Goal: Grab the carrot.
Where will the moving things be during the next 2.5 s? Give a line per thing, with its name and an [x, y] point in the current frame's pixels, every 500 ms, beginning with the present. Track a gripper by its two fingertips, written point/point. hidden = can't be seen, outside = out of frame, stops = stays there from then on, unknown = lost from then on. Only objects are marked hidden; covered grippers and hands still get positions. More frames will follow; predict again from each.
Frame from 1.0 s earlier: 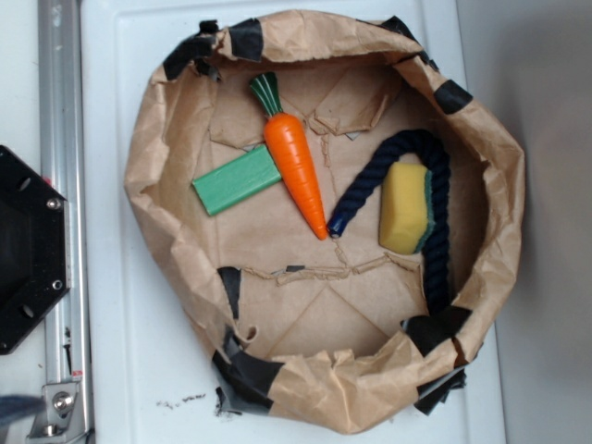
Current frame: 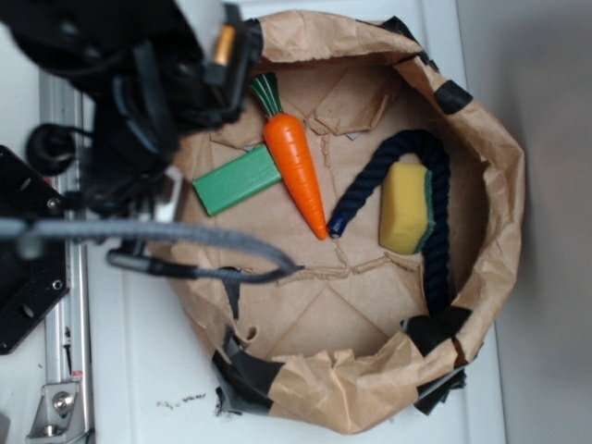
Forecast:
orange toy carrot: [292, 157] [292, 157] [292, 157] [265, 172] [263, 159] [260, 188]
green rectangular block: [237, 180] [237, 180] [237, 183] [224, 212] [226, 216] [228, 216]
black robot gripper: [163, 203]/[204, 97] [251, 213]/[288, 113] [276, 225]/[316, 139] [276, 212]/[300, 170] [283, 192]/[299, 155] [308, 219]/[312, 174]

